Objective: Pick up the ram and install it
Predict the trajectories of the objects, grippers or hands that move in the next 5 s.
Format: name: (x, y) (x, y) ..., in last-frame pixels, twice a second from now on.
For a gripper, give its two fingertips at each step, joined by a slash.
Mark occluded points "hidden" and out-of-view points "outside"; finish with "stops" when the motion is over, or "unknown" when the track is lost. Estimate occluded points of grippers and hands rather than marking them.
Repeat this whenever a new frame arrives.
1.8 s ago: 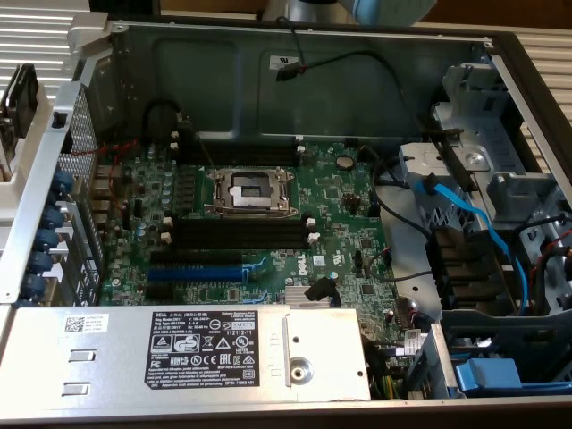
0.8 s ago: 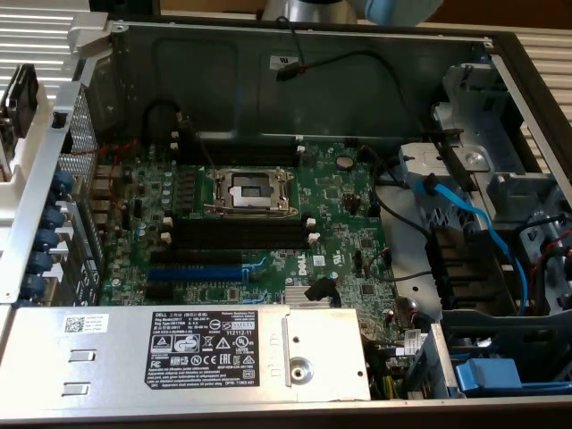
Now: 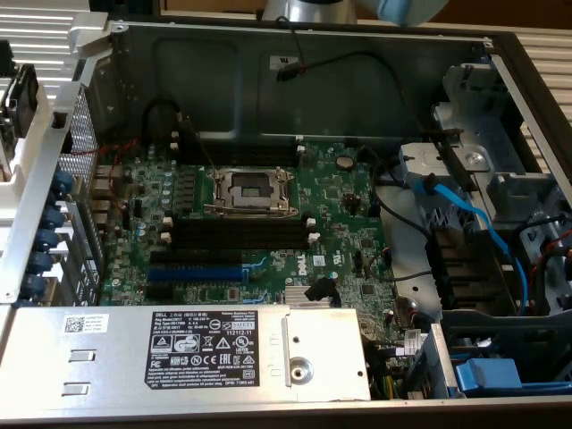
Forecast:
green RAM stick: (4, 58) (12, 56) (20, 54) (28, 52) (42, 51) (81, 55) (120, 59) (159, 63) (186, 73) (210, 86) (234, 98)
gripper: outside outside outside (6, 37)/(5, 39) (43, 39)/(42, 40) (80, 41)/(79, 43) (130, 45)/(130, 47) (166, 50)/(166, 52) (202, 60)/(202, 62) (235, 74)/(236, 76) (247, 88)/(247, 90)

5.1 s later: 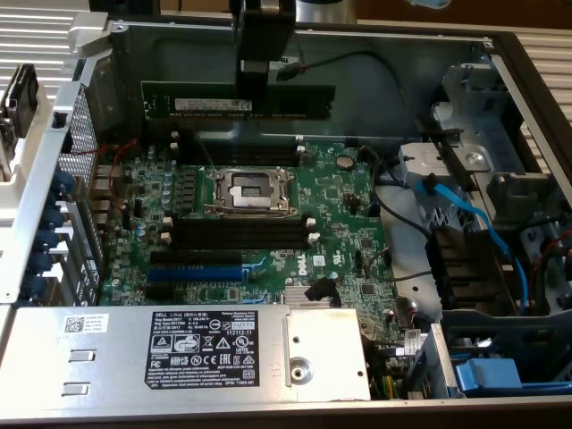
green RAM stick: (239, 101) (242, 106) (244, 107) (244, 108) stops
gripper: (248, 90)/(248, 92) (252, 98)/(252, 100) (253, 98)/(253, 100) (252, 99)/(253, 101) stops

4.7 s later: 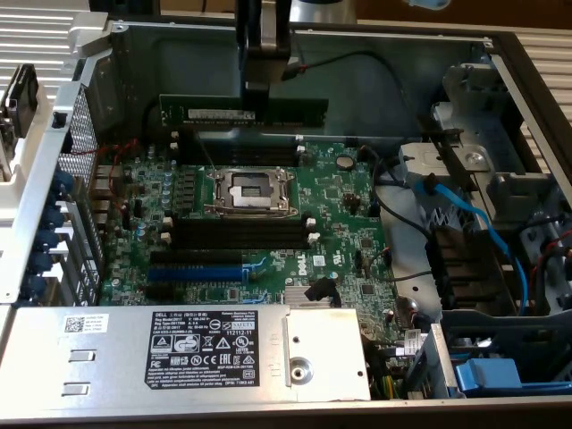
green RAM stick: (244, 112) (244, 111) (243, 111) (243, 111) (243, 111) (243, 112) (243, 113) (243, 117) (244, 122) (244, 127) (245, 132)
gripper: (252, 104)/(252, 105) (251, 103)/(252, 105) (251, 105)/(251, 106) (251, 104)/(251, 106) (250, 97)/(250, 99) (250, 99)/(250, 101) (250, 105)/(250, 106) (250, 108)/(250, 109) (250, 113)/(250, 114) (250, 117)/(250, 119) (251, 124)/(251, 126)

